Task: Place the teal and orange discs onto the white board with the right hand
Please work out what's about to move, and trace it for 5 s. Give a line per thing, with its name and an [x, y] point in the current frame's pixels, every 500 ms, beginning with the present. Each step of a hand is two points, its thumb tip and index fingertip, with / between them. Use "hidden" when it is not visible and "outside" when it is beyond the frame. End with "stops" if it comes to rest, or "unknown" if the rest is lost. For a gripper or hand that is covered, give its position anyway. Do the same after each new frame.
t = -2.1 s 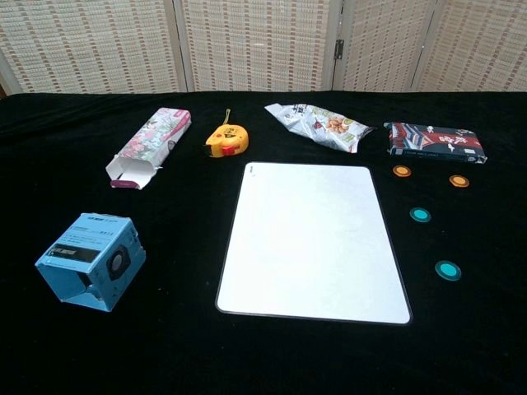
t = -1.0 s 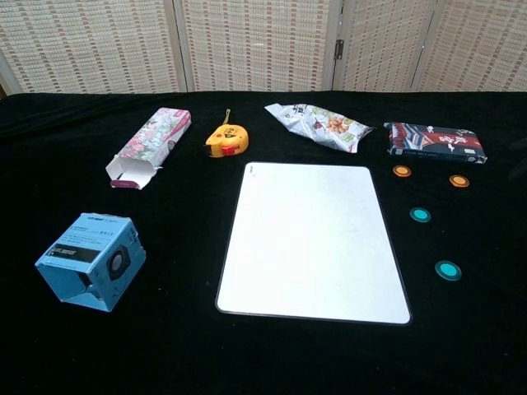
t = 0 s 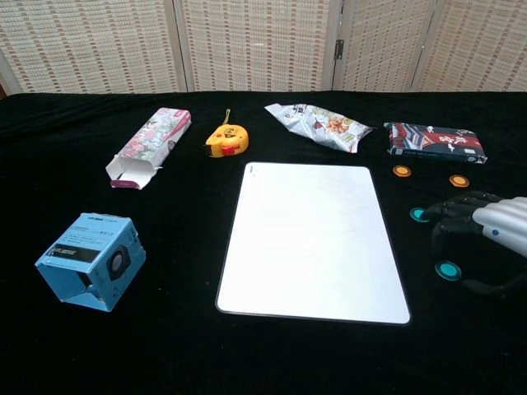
teal disc: [448, 270] [448, 268] [448, 266] [390, 249] [311, 258] [306, 272] stops
teal disc: [420, 215] [420, 215] [420, 215] [420, 215] [420, 215] [420, 215] [420, 215] [420, 215] [419, 216] [416, 216] [363, 256]
right robot hand: [464, 283]/[436, 256] [458, 283]/[436, 259] [455, 278]/[437, 257] [396, 263]/[376, 240] [319, 272]/[297, 250] [389, 230]/[355, 179] [443, 229]/[422, 202] [430, 226]/[414, 205] [426, 225]/[412, 210] [422, 226]/[408, 210] [371, 268]/[352, 247]

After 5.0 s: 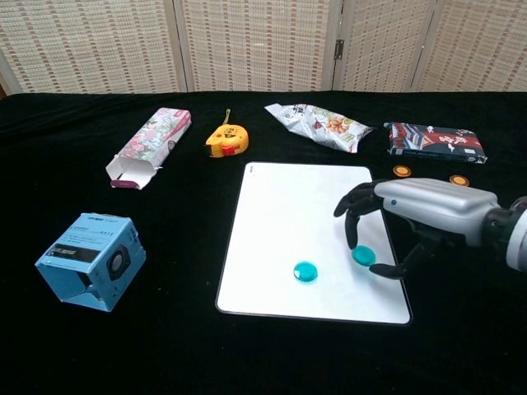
teal disc: [363, 256] [344, 268] [343, 275] stops
orange disc: [402, 171] [402, 171] [402, 171] [402, 171] [402, 171] [402, 171] [402, 172] [392, 165] [317, 185] [295, 212] [293, 217]
right robot hand: [371, 268]/[352, 247] [352, 281]/[333, 260] [378, 250]/[349, 217] [418, 191]/[399, 164] [420, 177]/[407, 157] [407, 174]/[396, 160] [412, 177]/[398, 165] [398, 173]/[385, 160] [323, 193]/[310, 179] [302, 216]/[281, 192] [353, 205]/[331, 180]

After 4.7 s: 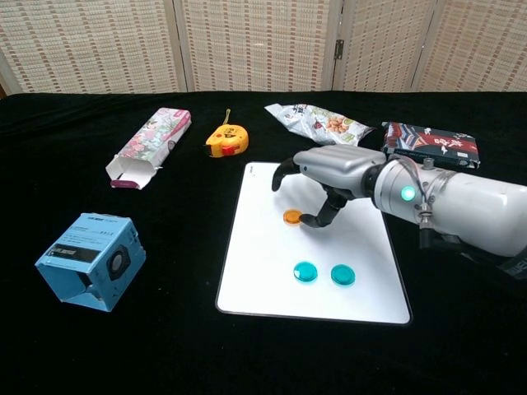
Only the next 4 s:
orange disc: hidden hidden [459, 181] [459, 181] [460, 182] [445, 176] [389, 189] [336, 206] [329, 215]
right robot hand: [301, 218]/[275, 189] [388, 197]/[369, 173] [460, 181]/[446, 163] [467, 188]/[455, 173] [466, 189]/[455, 175] [452, 183]/[438, 170] [396, 196]/[382, 182] [343, 213]/[328, 199] [336, 221]/[319, 208]

